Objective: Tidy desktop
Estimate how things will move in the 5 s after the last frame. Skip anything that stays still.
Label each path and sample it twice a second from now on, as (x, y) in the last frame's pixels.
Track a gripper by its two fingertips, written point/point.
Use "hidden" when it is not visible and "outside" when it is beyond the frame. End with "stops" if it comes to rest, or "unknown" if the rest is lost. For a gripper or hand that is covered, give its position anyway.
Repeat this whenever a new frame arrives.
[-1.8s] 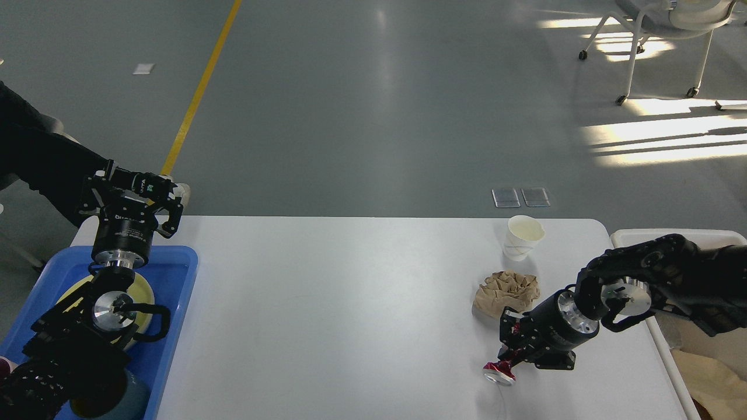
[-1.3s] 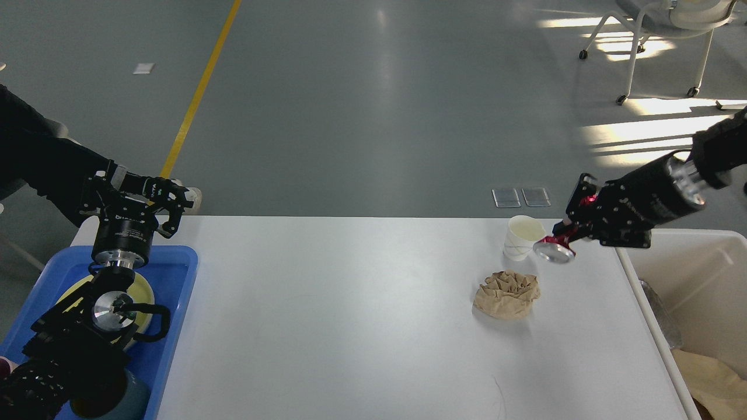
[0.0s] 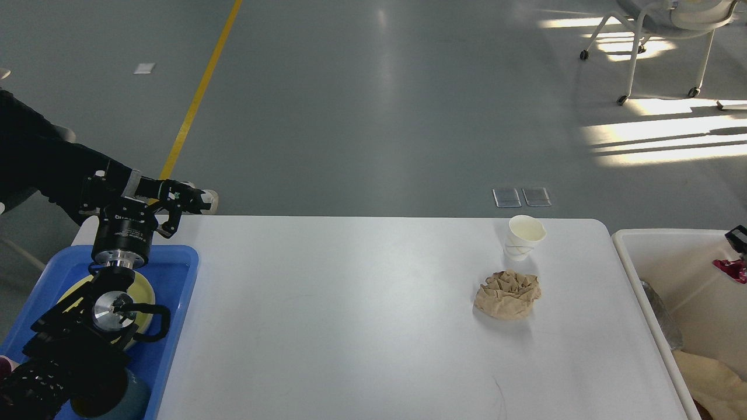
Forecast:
crushed red can: (733, 270) (698, 294) (661, 322) stops
crumpled brown paper: (507, 295) (507, 295) (507, 295) (507, 295) (507, 295) (507, 295) (507, 299) (517, 290) (559, 204) (642, 157) (684, 265)
robot's right gripper: (736, 237)/outside (716, 237)/outside (622, 116)/(671, 139) (528, 110)/(588, 125) (506, 246)/(552, 267) (514, 274)/(554, 299) (531, 301)/(533, 302) (531, 289)/(531, 289) (579, 181)/(579, 181) (654, 125)/(654, 125) outside

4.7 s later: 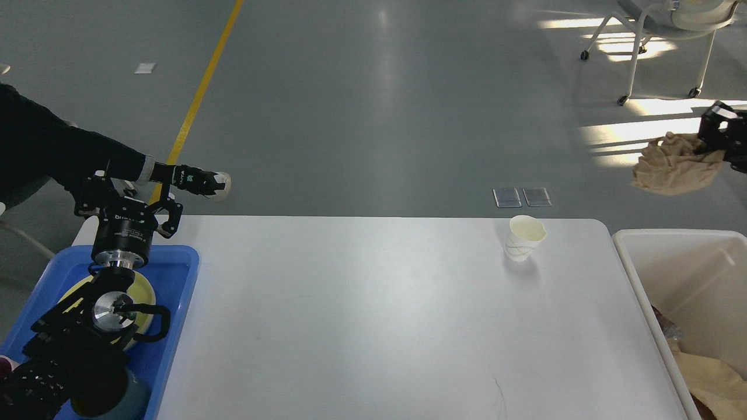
crumpled brown paper: (676, 163) (690, 324) (700, 366) stops
white paper cup: (523, 237) (523, 237) (523, 237) (523, 237) (523, 237) (523, 237) (523, 237) (522, 237) (521, 241) (525, 236) (555, 147)
robot's right gripper: (719, 161)/(719, 161) outside (716, 190)/outside (581, 127)/(635, 150) (555, 188)/(601, 208) (533, 213)/(572, 237) (529, 217)/(563, 241) (539, 232)/(556, 244) (546, 243)/(546, 243) (553, 237)/(553, 237) (586, 138)/(586, 138)

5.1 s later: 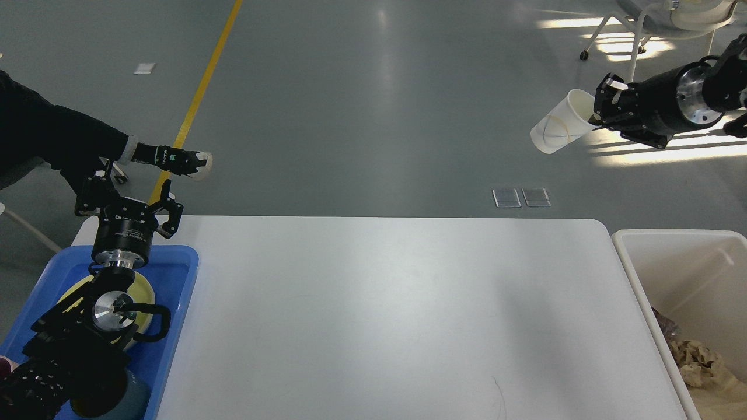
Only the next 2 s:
white paper cup: (564, 121) (683, 177) (670, 227) (657, 278) (650, 303)
robot's right gripper: (594, 115)/(594, 115) (721, 185)/(721, 185) outside (733, 195)/(743, 242) (649, 78)/(607, 119)

